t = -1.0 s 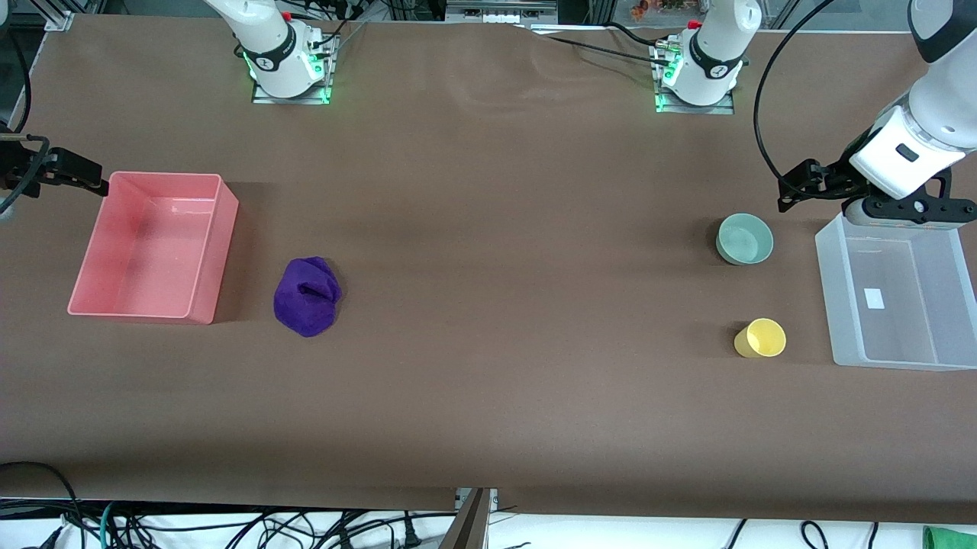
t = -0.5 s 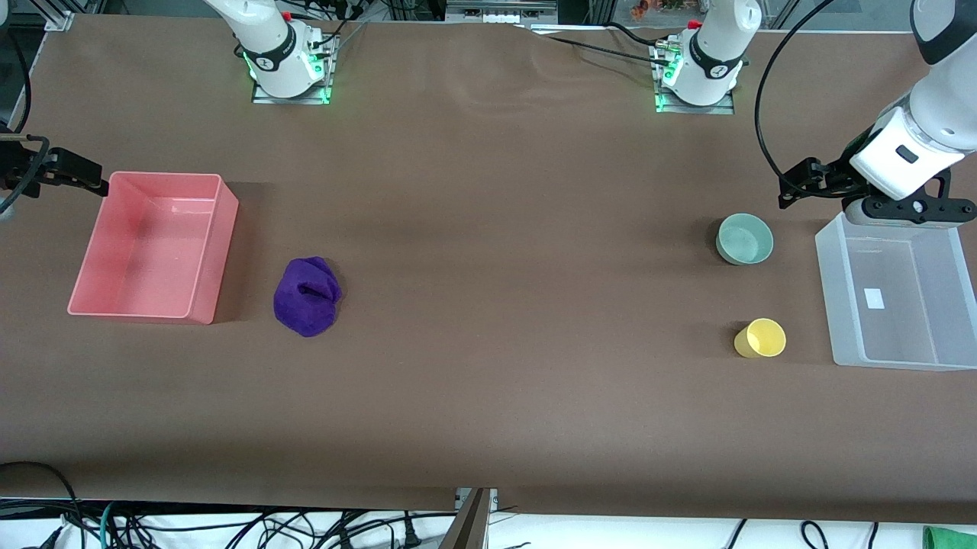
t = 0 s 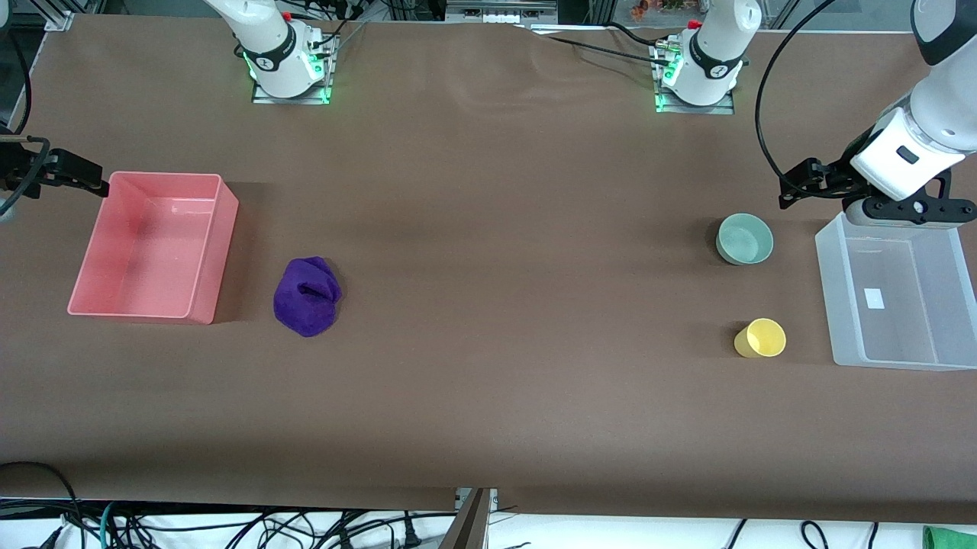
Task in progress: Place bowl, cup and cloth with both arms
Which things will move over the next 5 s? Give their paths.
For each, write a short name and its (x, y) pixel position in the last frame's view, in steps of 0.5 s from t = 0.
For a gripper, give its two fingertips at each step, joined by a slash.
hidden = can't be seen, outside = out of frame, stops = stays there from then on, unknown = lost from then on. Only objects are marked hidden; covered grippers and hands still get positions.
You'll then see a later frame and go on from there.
purple cloth: (307, 296) (307, 296) (307, 296) (307, 296) (307, 296) (307, 296) (307, 296) (294, 293) (263, 286) (172, 251) (142, 226)
green bowl: (745, 239) (745, 239) (745, 239) (745, 239) (745, 239) (745, 239) (745, 239) (745, 239) (745, 239) (745, 239) (777, 240)
robot's left gripper: (784, 202)/(841, 205) (784, 202)/(841, 205) (784, 202)/(841, 205) (784, 202)/(841, 205) (784, 202)/(841, 205) (772, 214)/(827, 216) (754, 236)/(800, 248) (754, 235)/(788, 263) (749, 240)/(772, 272) (753, 250)/(762, 264) (778, 263)/(779, 265)
robot's right gripper: (42, 193)/(105, 191) (42, 194)/(105, 192) (45, 195)/(108, 194) (92, 214)/(150, 209) (166, 240)/(217, 237) (239, 264)/(283, 263) (279, 275)/(318, 274) (300, 281)/(317, 280) (278, 279)/(281, 278) (146, 231)/(150, 231) (127, 203)/(130, 203)

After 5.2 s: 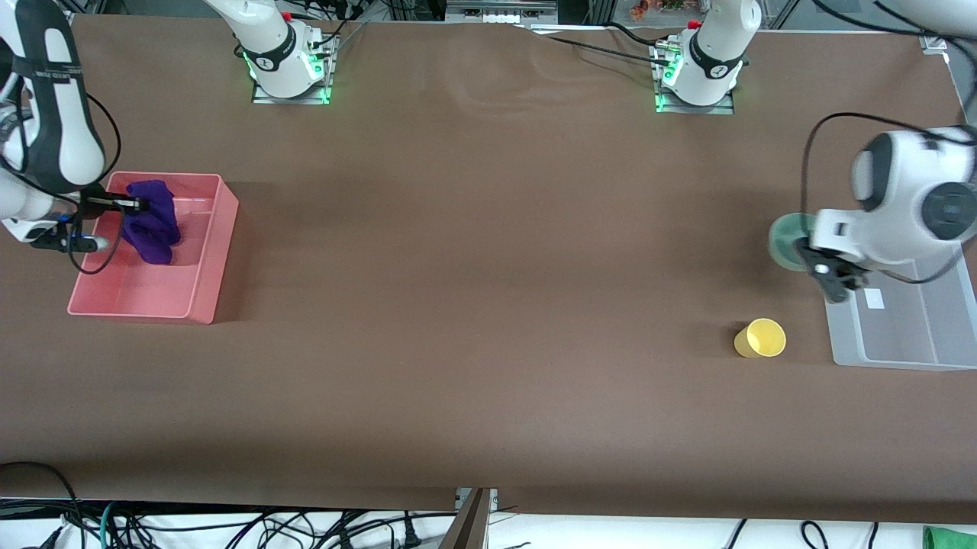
purple cloth: (151, 221) (171, 230) stops
green bowl: (797, 241) (909, 256) (902, 265) (892, 275) (882, 284) stops
yellow cup: (760, 339) (760, 339) (760, 339) (760, 339) (760, 338) (764, 333) (767, 329) (811, 306) (861, 281) (886, 273) (888, 281)
robot's left gripper: (816, 265)/(817, 266) (927, 286)/(928, 288) (911, 297)/(914, 301) (915, 295)/(939, 329) (803, 309)/(833, 346) (762, 341)/(781, 359) (774, 342)/(775, 343) (901, 304)/(903, 305) (927, 277)/(928, 278) (914, 277)/(939, 302) (877, 262)/(921, 301)
robot's right gripper: (141, 205)/(145, 205) (123, 210)/(147, 212) (66, 219)/(119, 212) (30, 219)/(96, 208) (43, 214)/(107, 211) (65, 212)/(126, 209) stops

